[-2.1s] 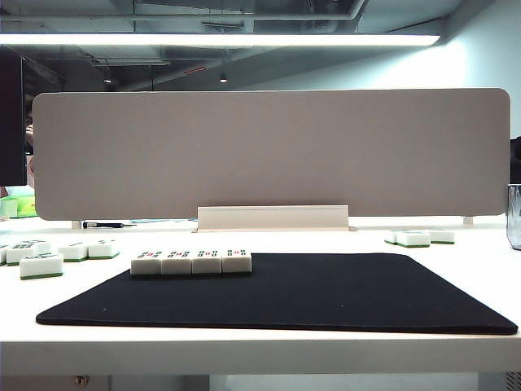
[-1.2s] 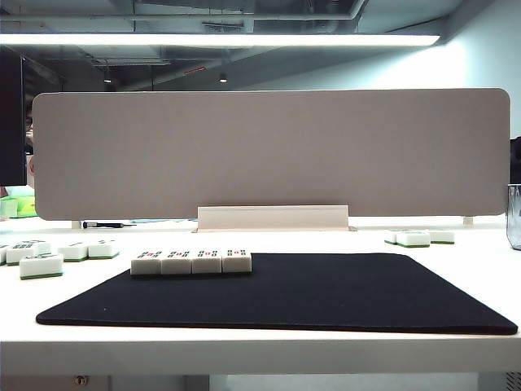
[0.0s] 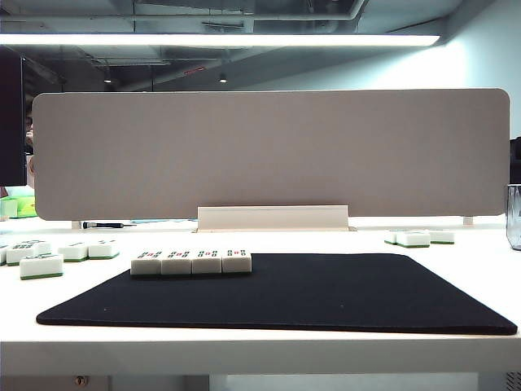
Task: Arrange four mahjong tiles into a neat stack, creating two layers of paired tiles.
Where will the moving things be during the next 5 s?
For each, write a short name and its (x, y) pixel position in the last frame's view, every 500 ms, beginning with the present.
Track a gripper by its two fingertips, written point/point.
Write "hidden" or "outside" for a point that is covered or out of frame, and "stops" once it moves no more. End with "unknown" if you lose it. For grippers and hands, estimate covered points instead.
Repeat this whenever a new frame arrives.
robot's left gripper: outside outside outside outside outside/(3, 46) (53, 69)/(65, 63) (105, 102)/(117, 99) (163, 161)/(170, 165) (170, 212)/(167, 218) (172, 238)/(164, 248) (169, 239)/(159, 251)

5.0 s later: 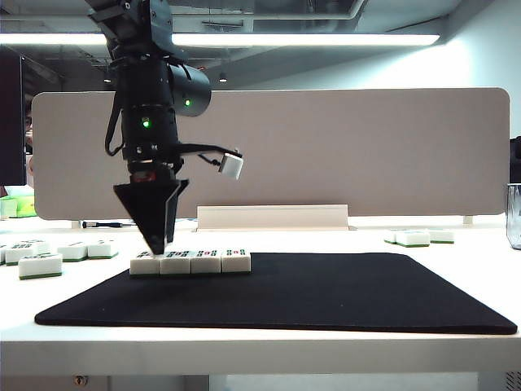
white and green mahjong tile: (147, 263) (146, 264) (146, 264) (146, 264) (141, 246) (168, 228) (204, 224) (205, 234) (205, 240) stops
white and green mahjong tile: (177, 263) (177, 263) (177, 263) (177, 263) (172, 246) (198, 226) (233, 219) (234, 230) (234, 237) (236, 239) (237, 241)
robot's left gripper: (169, 240)/(159, 251) (167, 255)/(160, 265) (167, 266)/(161, 275) (165, 266)/(160, 274) (158, 259)/(153, 266) (175, 227)/(174, 234) (221, 218)/(222, 226) (225, 237)/(226, 244) (219, 242)/(219, 250) stops

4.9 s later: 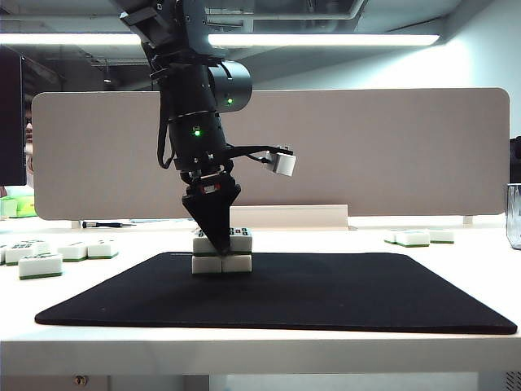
robot's left gripper: (224, 242)/(225, 251) (223, 245)/(223, 255) (216, 261)/(217, 273) (216, 246)/(217, 261) (194, 232)/(197, 244) (171, 212)/(174, 216) (177, 243)/(178, 243) (180, 245)/(181, 245) (182, 265)/(183, 265) (157, 249)/(158, 249) (128, 120)/(129, 120)

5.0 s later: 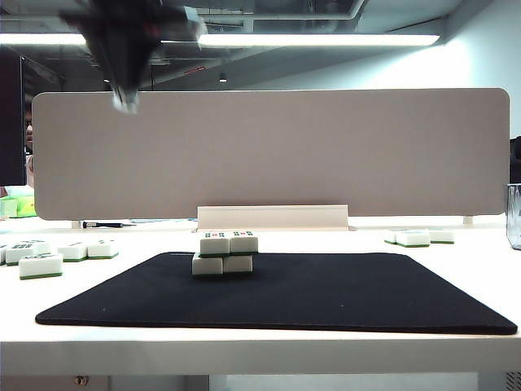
robot's left gripper: (125, 103)/(126, 103) outside outside outside outside outside outside outside outside stops

